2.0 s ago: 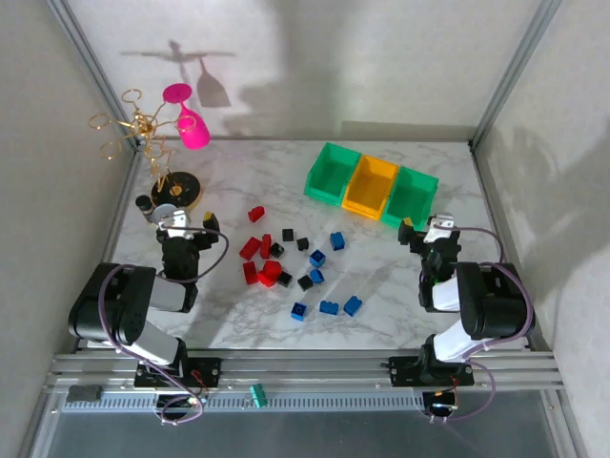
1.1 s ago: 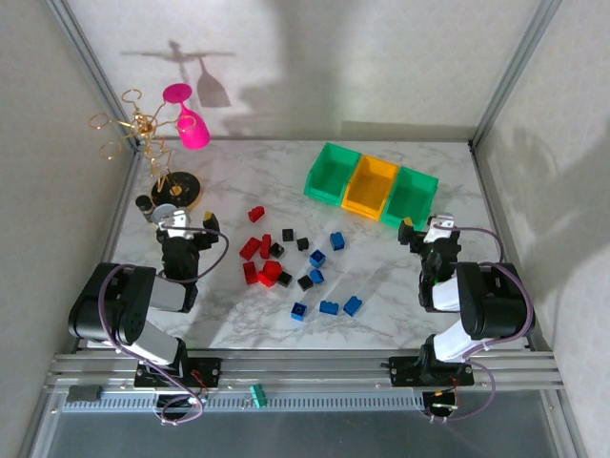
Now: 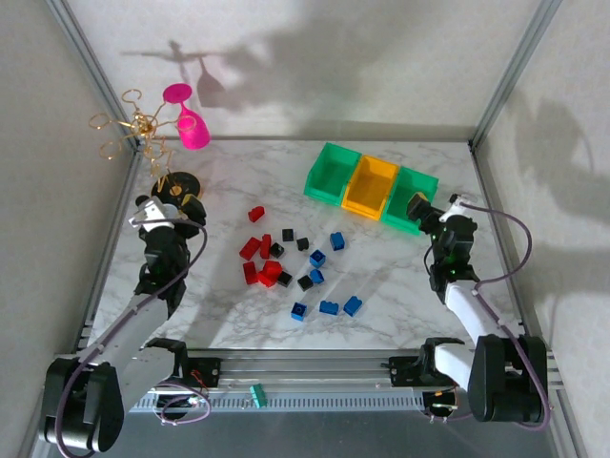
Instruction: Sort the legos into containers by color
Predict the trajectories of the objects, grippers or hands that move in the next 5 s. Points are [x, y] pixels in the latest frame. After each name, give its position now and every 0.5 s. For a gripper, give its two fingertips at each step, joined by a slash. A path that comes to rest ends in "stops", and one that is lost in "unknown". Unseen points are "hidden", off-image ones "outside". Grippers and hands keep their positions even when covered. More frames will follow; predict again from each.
blue lego brick: [336, 240] [336, 240] [336, 240] hidden hidden hidden hidden hidden [414, 206] hidden hidden
robot's left gripper: [157, 214]/[187, 197] [175, 227]/[201, 210] [213, 241]/[237, 230] [240, 253]/[266, 246] [245, 250]/[273, 244] [249, 240]/[277, 234] [268, 224]/[297, 219] [277, 223]/[305, 218] [278, 220]/[307, 216] [275, 217]/[305, 212] [264, 228]/[294, 220]
robot's right gripper: [420, 196]/[450, 208] [390, 216]/[419, 228] [342, 230]/[374, 233] [330, 241]/[354, 238] [330, 241]/[343, 239] [334, 235]/[344, 234] [375, 202]/[385, 204] [408, 190]/[417, 194] [407, 191]/[423, 198] [404, 176]/[428, 187] [372, 206]/[400, 213]

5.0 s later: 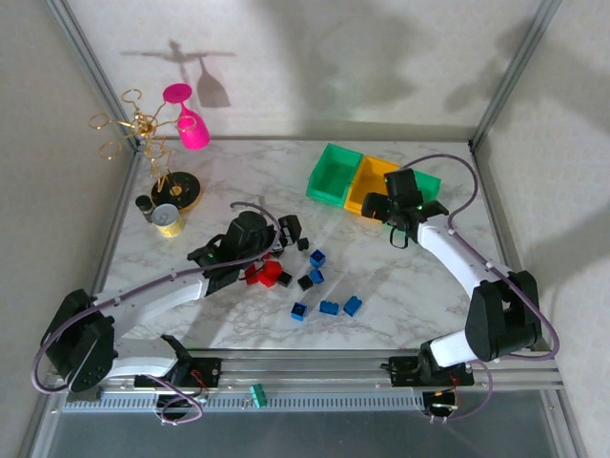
blue lego brick: [317, 258] [317, 258] hidden hidden hidden hidden hidden [408, 203] [404, 212] hidden [404, 212]
robot's left gripper: [264, 228]/[294, 220] [241, 246]/[269, 236] [236, 249]/[264, 236] [236, 250]/[264, 237] [237, 251]/[266, 239] [252, 243]/[279, 232] [268, 235]/[296, 226] [277, 227]/[305, 219] [280, 225]/[308, 217] [273, 227]/[301, 220] [258, 252]/[285, 245]
robot's right gripper: [371, 206]/[399, 214] [340, 236]/[368, 240] [309, 259]/[334, 257] [309, 258]/[326, 255] [312, 255]/[322, 253] [351, 217]/[361, 218] [402, 191]/[412, 195] [409, 192]/[420, 197] [406, 182]/[422, 189] [378, 199]/[399, 205] [336, 240]/[359, 240]

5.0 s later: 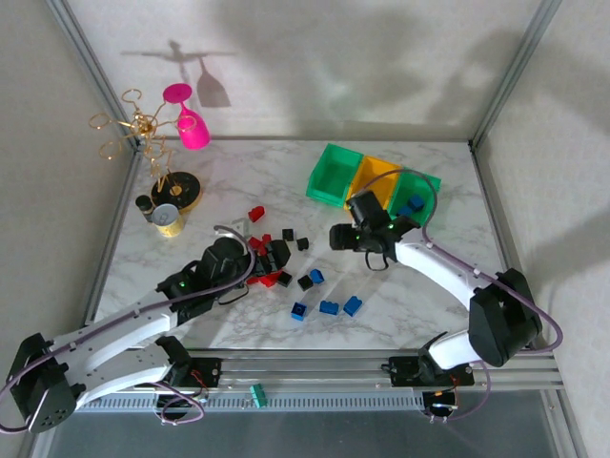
blue lego brick: [316, 276] hidden hidden hidden hidden hidden [411, 202] [403, 198] hidden hidden [403, 198]
robot's left gripper: [258, 251]/[285, 245] [249, 264]/[276, 256] [249, 266]/[276, 257] [250, 267]/[278, 258] [253, 262]/[281, 254] [268, 247]/[296, 240] [284, 237]/[312, 230] [286, 235]/[314, 228] [285, 235]/[312, 228] [269, 252]/[296, 246] [265, 262]/[292, 257]
robot's right gripper: [336, 239]/[360, 239] [313, 273]/[336, 271] [308, 273]/[324, 272] [314, 274]/[324, 273] [323, 264]/[330, 264] [382, 215]/[389, 217] [410, 187]/[416, 190] [407, 182]/[419, 188] [385, 186]/[402, 191] [353, 236]/[373, 239] [346, 283]/[371, 289]

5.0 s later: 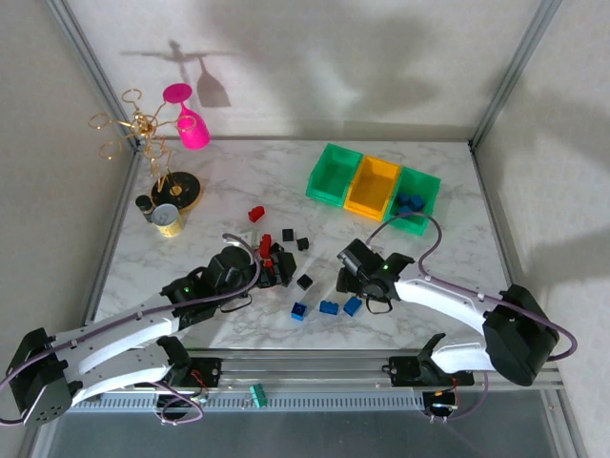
blue lego brick: [353, 305] [353, 305] [350, 306] [351, 301] hidden hidden hidden hidden hidden hidden [425, 192]
robot's left gripper: [265, 262]/[292, 258] [266, 266]/[294, 262] [267, 267]/[295, 263] [268, 266]/[296, 263] [280, 252]/[308, 247] [293, 237]/[322, 231] [299, 232]/[328, 226] [298, 229]/[327, 223] [279, 237]/[307, 231] [264, 253]/[292, 248] [258, 261]/[286, 254]
robot's right gripper: [346, 284]/[371, 290] [342, 297]/[363, 304] [344, 299]/[358, 303] [345, 294]/[356, 297] [376, 248]/[385, 253] [411, 193]/[419, 198] [416, 183]/[429, 190] [406, 169]/[423, 178] [368, 201]/[390, 208] [342, 248]/[367, 251] [322, 291]/[352, 293]

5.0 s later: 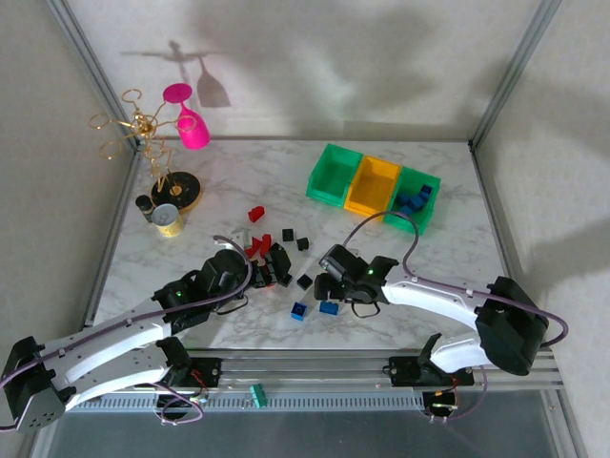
blue lego brick: [329, 307] [329, 307] hidden hidden hidden hidden [413, 195] stops
robot's left gripper: [258, 261]/[286, 254] [258, 263]/[285, 257] [258, 263]/[285, 257] [260, 263]/[288, 257] [276, 247]/[304, 241] [289, 235]/[318, 230] [293, 233]/[322, 227] [290, 229]/[319, 223] [265, 240]/[294, 234] [243, 256]/[272, 248] [232, 268]/[260, 258]
robot's right gripper: [322, 290]/[352, 293] [316, 302]/[344, 305] [319, 305]/[338, 306] [326, 291]/[342, 293] [372, 226]/[387, 231] [410, 191]/[425, 199] [408, 177]/[427, 184] [391, 173]/[413, 182] [337, 215]/[363, 218] [304, 271]/[333, 270] [287, 306]/[315, 305]

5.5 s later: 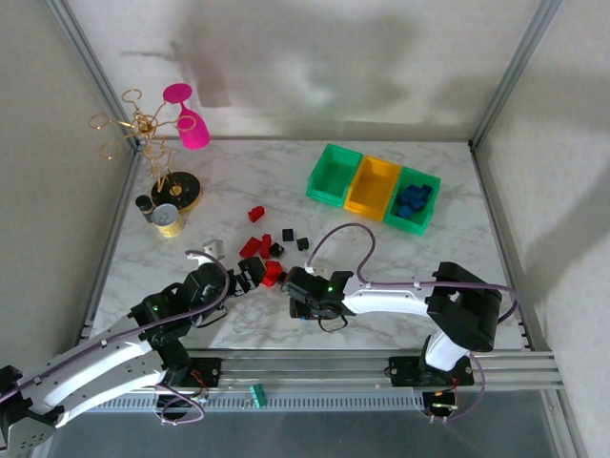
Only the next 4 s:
blue lego brick: [301, 312] hidden hidden hidden [408, 205] stops
robot's left gripper: [230, 271]/[258, 260] [230, 272]/[259, 262] [241, 262]/[270, 253] [263, 248]/[293, 240] [274, 236]/[305, 229] [274, 232]/[305, 224] [254, 238]/[284, 230] [240, 256]/[269, 247] [235, 263]/[263, 252]
robot's right gripper: [298, 309]/[315, 309] [308, 308]/[319, 308] [347, 254]/[358, 257] [403, 199]/[413, 204] [407, 190]/[422, 196] [403, 176]/[423, 185] [358, 203]/[383, 208] [307, 253]/[333, 248] [301, 287]/[322, 278]

